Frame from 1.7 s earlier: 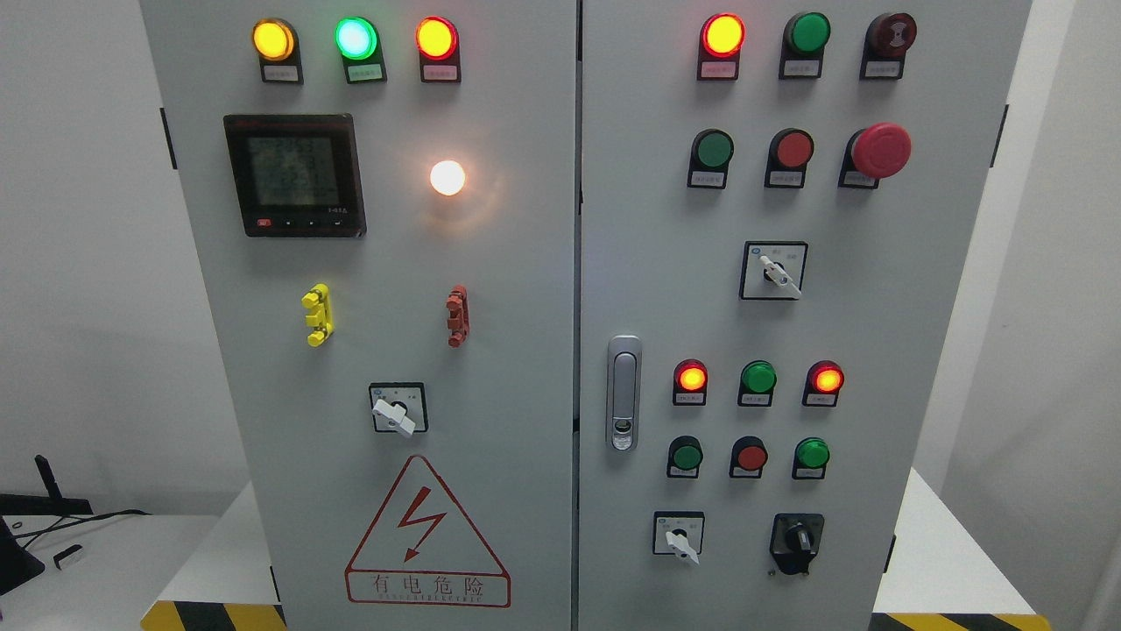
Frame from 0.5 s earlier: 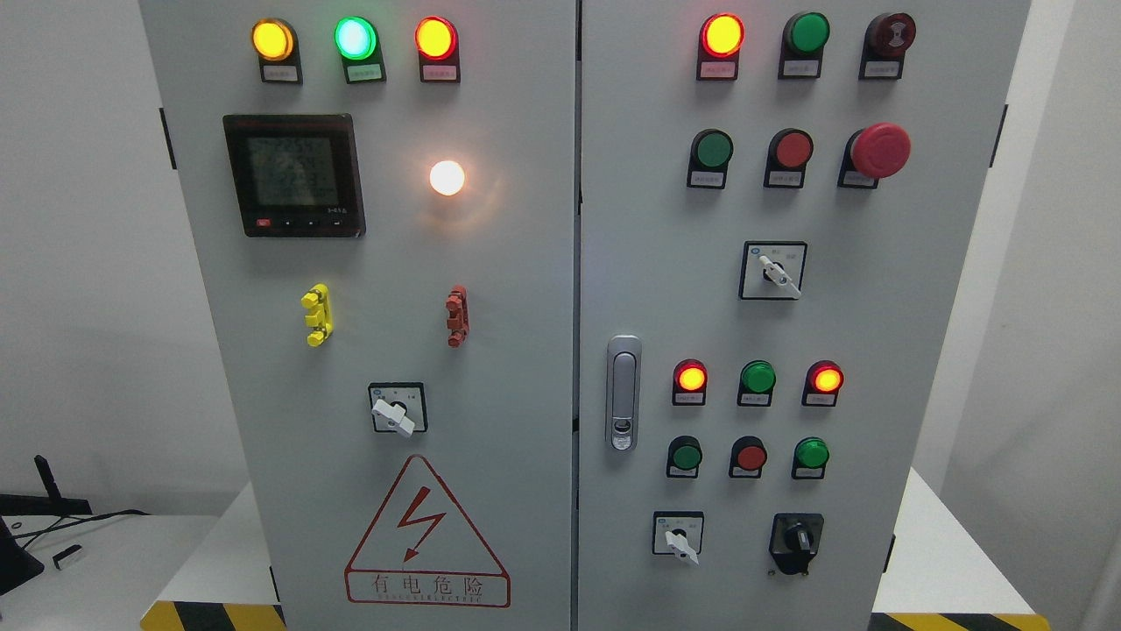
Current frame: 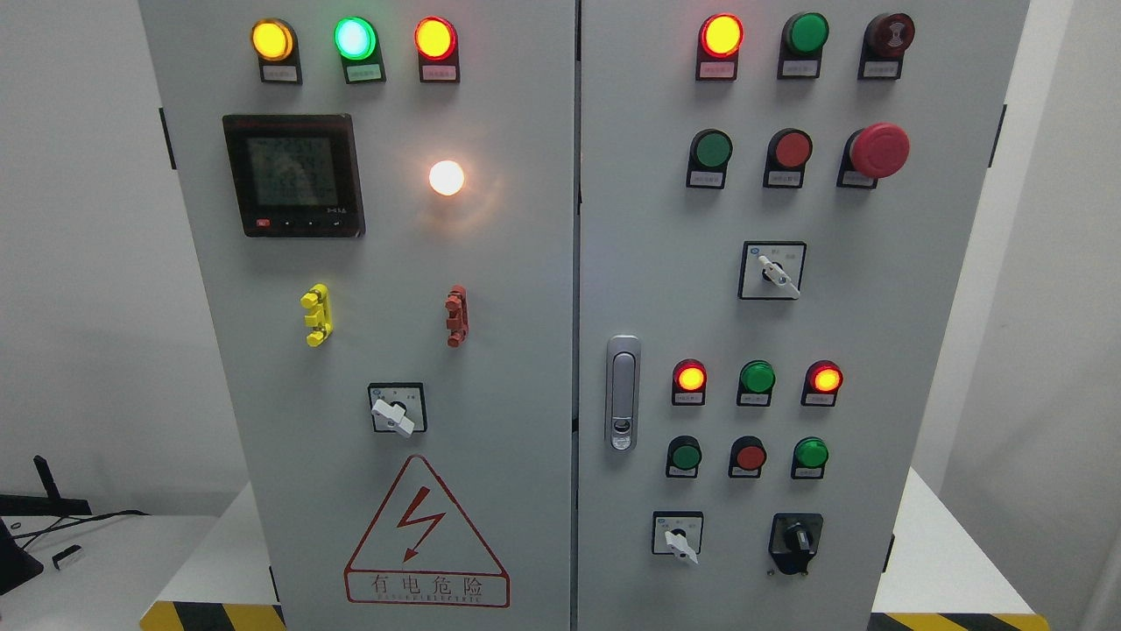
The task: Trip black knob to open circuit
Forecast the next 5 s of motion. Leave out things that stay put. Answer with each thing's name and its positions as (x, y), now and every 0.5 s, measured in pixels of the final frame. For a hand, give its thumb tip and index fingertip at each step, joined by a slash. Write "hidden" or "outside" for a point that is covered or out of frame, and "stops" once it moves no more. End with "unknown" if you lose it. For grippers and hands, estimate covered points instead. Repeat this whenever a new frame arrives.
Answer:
grey five-fingered robot hand: outside outside outside outside outside outside outside outside outside (835, 614)/(856, 596) (818, 591)/(835, 572)

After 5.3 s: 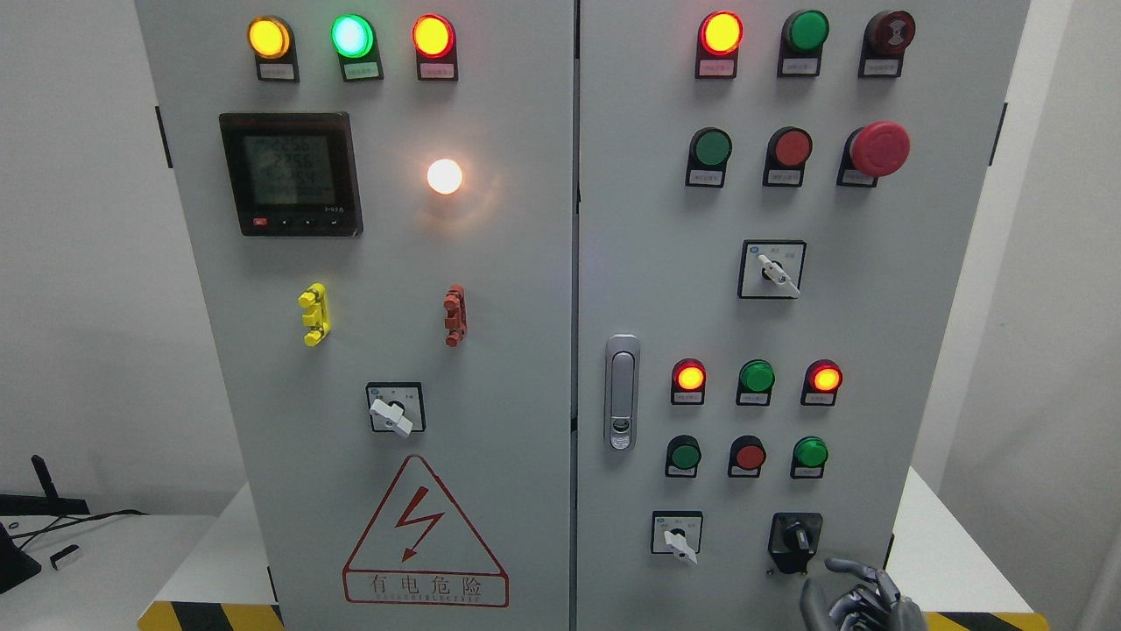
grey five-fingered robot hand: (809, 582)/(827, 563) (804, 578)/(820, 564) (801, 577)/(816, 564) (799, 572)/(815, 560) (799, 568)/(813, 556) (797, 566)/(811, 557) (796, 566)/(810, 556) (793, 566)/(809, 557) (788, 566)/(805, 559) (783, 566)/(799, 559) (778, 564)/(794, 558)

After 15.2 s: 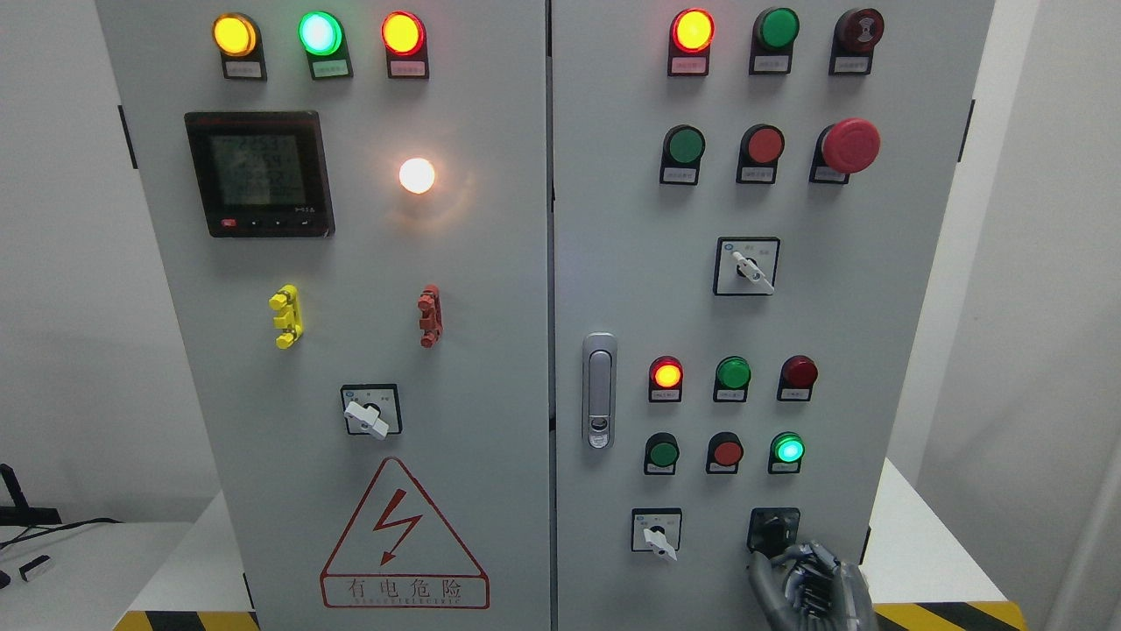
grey five-fingered robot hand: (757, 554)/(781, 552) (760, 554)/(779, 556) (762, 554)/(779, 556) (762, 555)/(779, 556) (762, 556)/(780, 554) (762, 556)/(782, 551) (763, 557)/(783, 551) (765, 557)/(783, 552) (775, 555)/(790, 551) (786, 555)/(799, 551) (796, 564)/(806, 558)

